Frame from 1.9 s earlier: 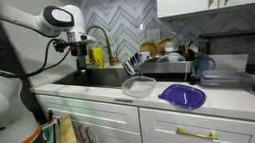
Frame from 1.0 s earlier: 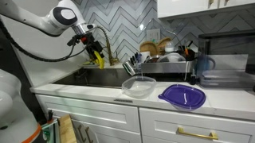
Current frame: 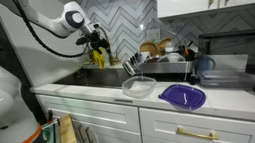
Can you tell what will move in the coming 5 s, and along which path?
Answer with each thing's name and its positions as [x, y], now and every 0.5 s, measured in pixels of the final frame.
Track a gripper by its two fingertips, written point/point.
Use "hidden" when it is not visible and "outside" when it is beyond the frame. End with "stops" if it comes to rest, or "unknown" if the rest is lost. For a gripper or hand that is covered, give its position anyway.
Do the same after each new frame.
gripper: [109, 52]/[102, 54] [113, 53]/[105, 53] [116, 55]/[109, 54] [119, 53]/[111, 52] [119, 53]/[111, 52] [120, 53]/[113, 52] [121, 54]/[114, 53] [123, 53]/[115, 52] stops

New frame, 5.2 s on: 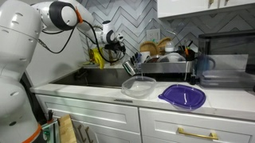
gripper: [124, 54]/[117, 53] [125, 54]/[117, 53] [125, 54]/[117, 53] [125, 54]/[118, 54] [125, 54]/[118, 54] [125, 55]/[118, 54] [120, 57]/[113, 56] [117, 56]/[109, 55] [120, 56]/[110, 55] [120, 55]/[110, 54] [124, 45]/[112, 44]

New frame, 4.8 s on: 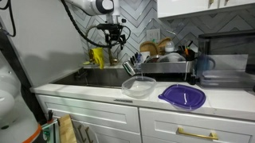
clear plastic container: [139, 87] [139, 87] [139, 87] [139, 87] [138, 87] [137, 86] [136, 86] [134, 86] [129, 84] [120, 76] [109, 61]
gripper: [122, 50]/[112, 49] [132, 36]/[118, 38] [136, 38]/[121, 40] [141, 52]/[125, 53] [147, 69]/[130, 68] [157, 79]/[140, 79] [151, 89]/[140, 88] [152, 92]/[141, 90] [144, 89]/[141, 89] [137, 76]/[136, 76] [117, 50]/[116, 50]

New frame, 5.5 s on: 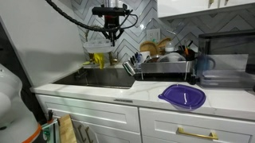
clear plastic container: [98, 46] [93, 51] [88, 60] [90, 61] [91, 67] [92, 72] [95, 72] [95, 72] [94, 70] [93, 68] [92, 66]
gripper: [114, 47]/[113, 47] [108, 51]/[106, 51] [101, 60]/[100, 60] [103, 60]/[102, 60] [103, 67]/[102, 67] [103, 72]/[102, 72] [104, 71]/[104, 71] [105, 71]/[104, 71] [106, 72]/[105, 72] [108, 64]/[107, 64] [105, 65]/[104, 65]

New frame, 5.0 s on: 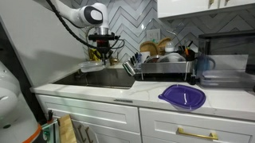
clear plastic container: [92, 66] [96, 71] [107, 79] [111, 81] [119, 87] [128, 89] [134, 88] [137, 88] [139, 88] stops
gripper: [105, 65]/[104, 65] [112, 69]/[110, 69] [123, 77]/[121, 77] [127, 78]/[126, 78] [135, 85]/[134, 85] [145, 92]/[143, 91] [152, 90]/[151, 89] [164, 89]/[154, 88] [171, 85]/[155, 80] [178, 83]/[162, 78] [188, 93]/[173, 84]

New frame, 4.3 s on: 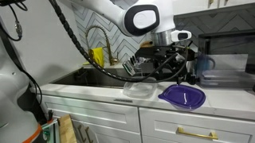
purple plastic lid: [183, 97] [183, 97] [183, 97] [182, 96] [177, 94] [182, 90] [177, 79] [155, 71] [143, 72] [140, 74] [139, 77]
gripper: [179, 84]/[162, 79] [180, 86]/[164, 80] [192, 104]/[179, 92] [188, 109]/[182, 100] [187, 105]/[186, 104] [193, 101]/[192, 100] [197, 86]/[196, 84] [167, 77]/[166, 76] [151, 81]/[150, 80] [151, 83]/[150, 82] [152, 85]/[151, 84]

